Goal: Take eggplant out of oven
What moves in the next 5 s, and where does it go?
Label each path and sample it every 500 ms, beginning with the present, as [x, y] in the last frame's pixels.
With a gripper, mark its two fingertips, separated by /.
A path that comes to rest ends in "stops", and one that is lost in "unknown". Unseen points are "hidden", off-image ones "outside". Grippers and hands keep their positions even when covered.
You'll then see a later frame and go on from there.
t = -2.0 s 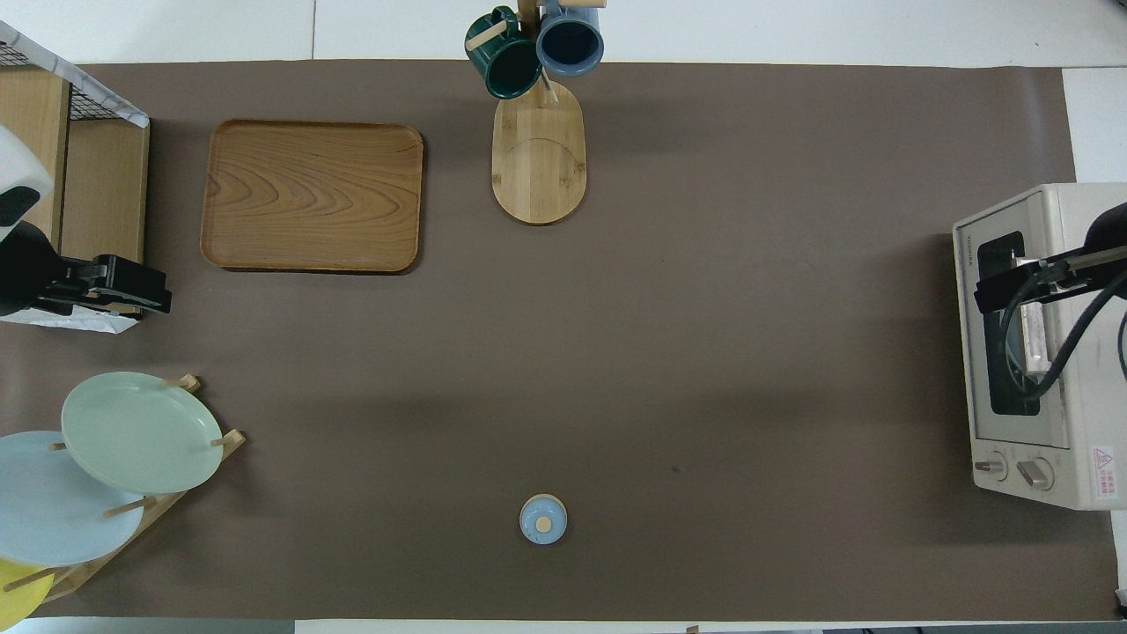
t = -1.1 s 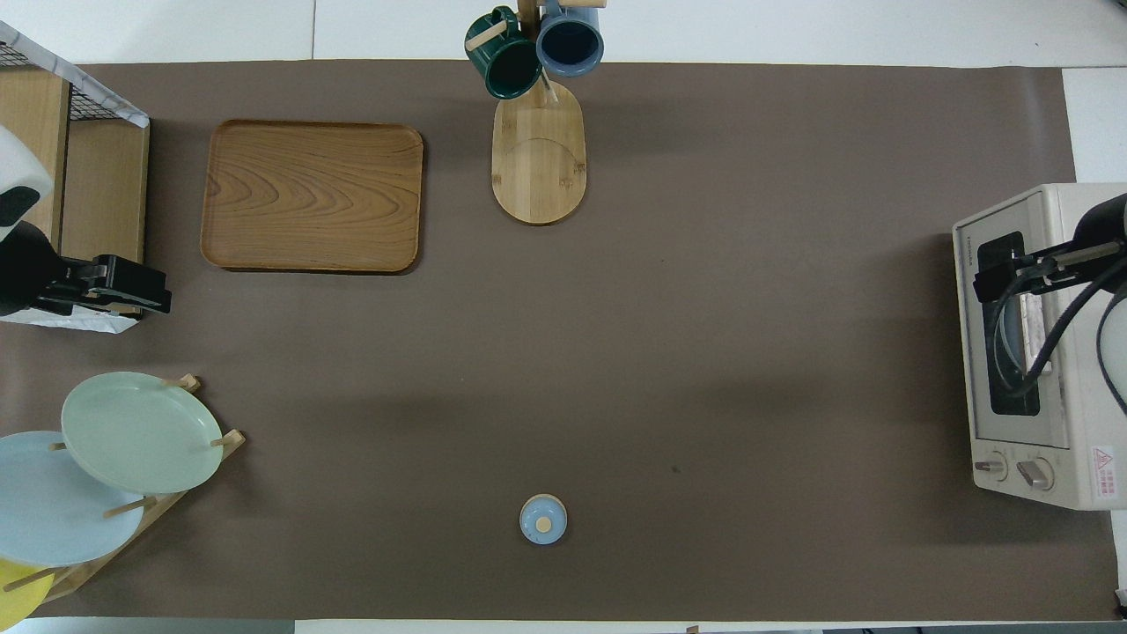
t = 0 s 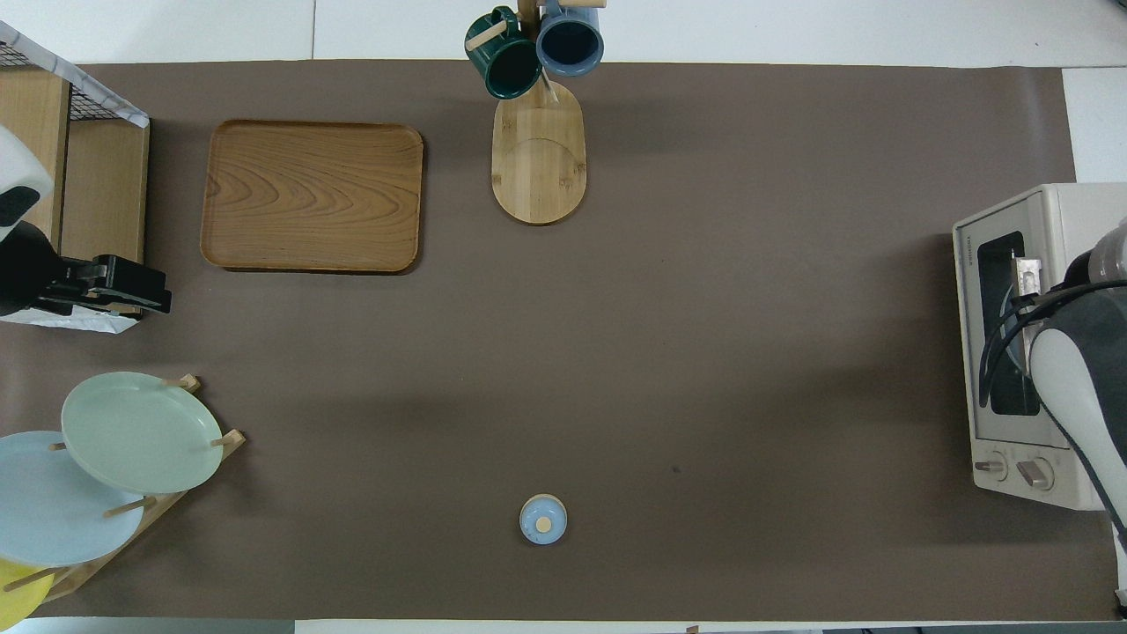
toaster oven door: [1011, 321] [1011, 321] [985, 322] [927, 328] [910, 331] stops
light blue plate: hidden hidden hidden hidden [1081, 331] [1081, 331] hidden hidden [982, 319] [886, 306] [722, 319]
robot's right gripper: [1045, 309]/[1044, 310] [1039, 311]/[1038, 311] [949, 312]/[948, 313] [875, 315]/[874, 315] [843, 322]/[843, 322] [821, 315]/[817, 316] [934, 312]/[894, 316] [944, 325]/[910, 331] [936, 340]/[935, 341] [829, 329]/[828, 329] [634, 343]/[633, 344]

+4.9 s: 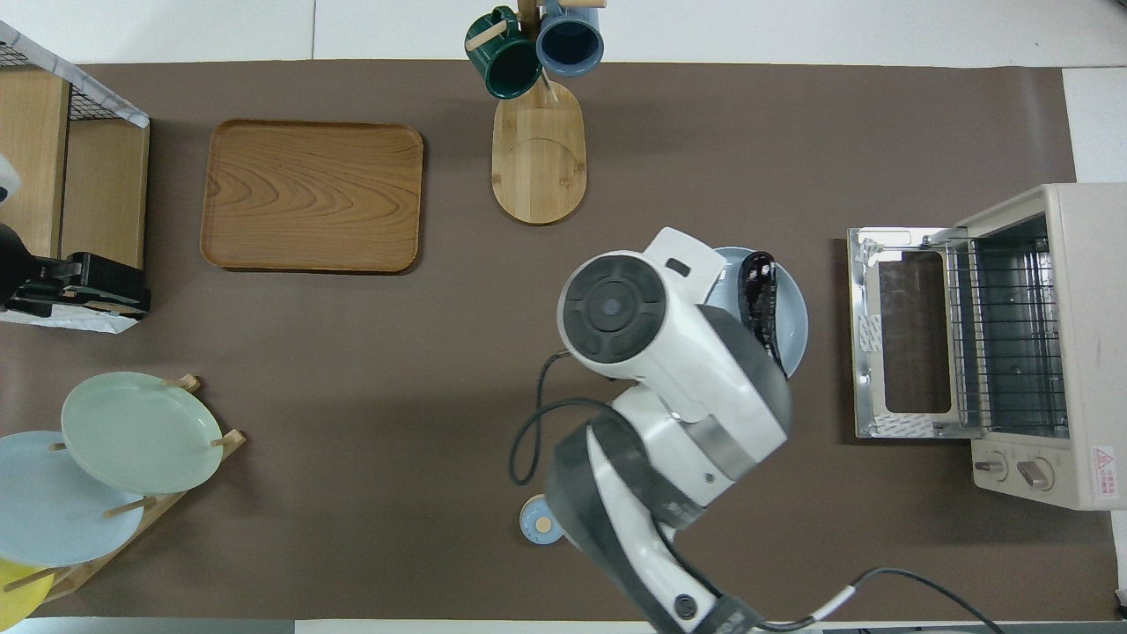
toaster oven door: [910, 331] [910, 331] [910, 331] [910, 331] [910, 331] [910, 331] [910, 331] [917, 330] [964, 324] [1011, 321] [1011, 321]
light blue plate: [740, 315] [640, 338] [578, 353] [569, 356] stops
dark purple eggplant: [763, 317] [664, 340] [595, 351] [570, 357] [565, 358] [565, 358] [571, 358] [576, 358] [570, 355] [482, 309] [357, 240]
robot's left gripper: [137, 298]/[43, 304] [137, 298]/[43, 304] [136, 298]/[42, 304] [144, 295]/[49, 302] [330, 304]/[247, 314] [526, 307]/[459, 325] [583, 324]/[523, 342] [591, 326]/[538, 344] [577, 331]/[552, 339] [486, 267]/[459, 278] [332, 210]/[305, 218]
robot's right gripper: [670, 340]/[669, 340] [522, 357]/[520, 357] [519, 355]/[502, 357] [670, 296]/[661, 298] [816, 307]/[816, 307] [845, 318]/[844, 318] [845, 318]/[844, 318] [849, 317]/[848, 317] [934, 305]/[933, 305] [1044, 323]/[1043, 323] [1051, 302]/[1010, 315]

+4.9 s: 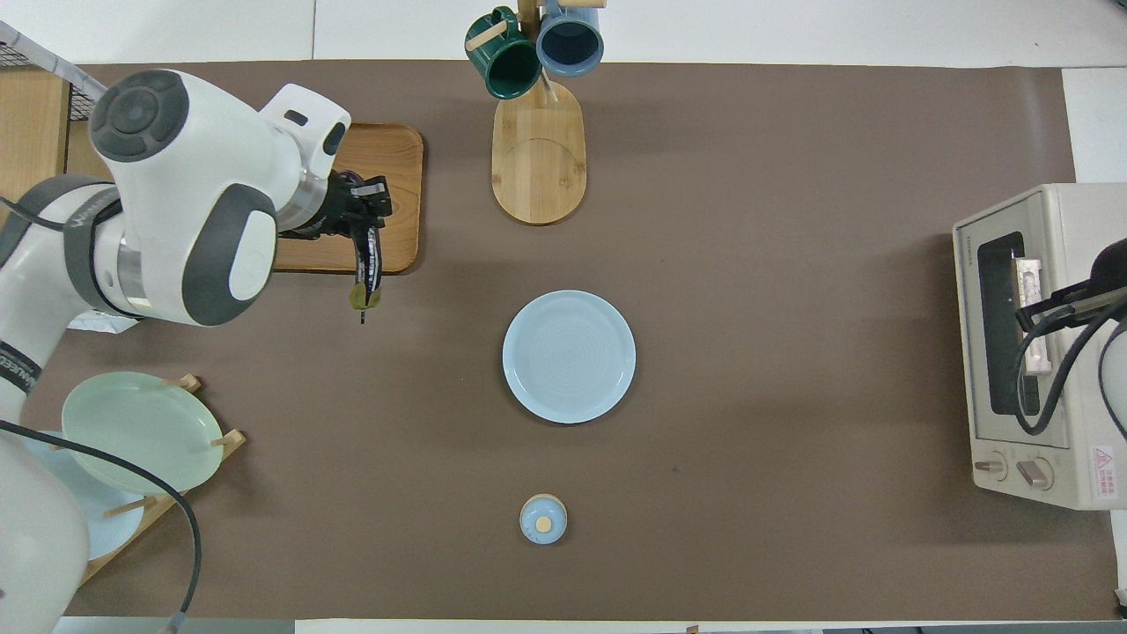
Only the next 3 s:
dark purple eggplant: [366, 248] [311, 198] stops
robot's left gripper: [354, 213]/[327, 222] [313, 169]/[287, 175] [317, 164]/[290, 170] [317, 155]/[256, 168] [248, 151]/[172, 167] [174, 232]/[79, 252] [197, 282]/[104, 291]
robot's right gripper: [1051, 307]/[1020, 317] [1078, 282]/[986, 302] [1061, 289]/[971, 307] [1074, 286]/[982, 303] stops

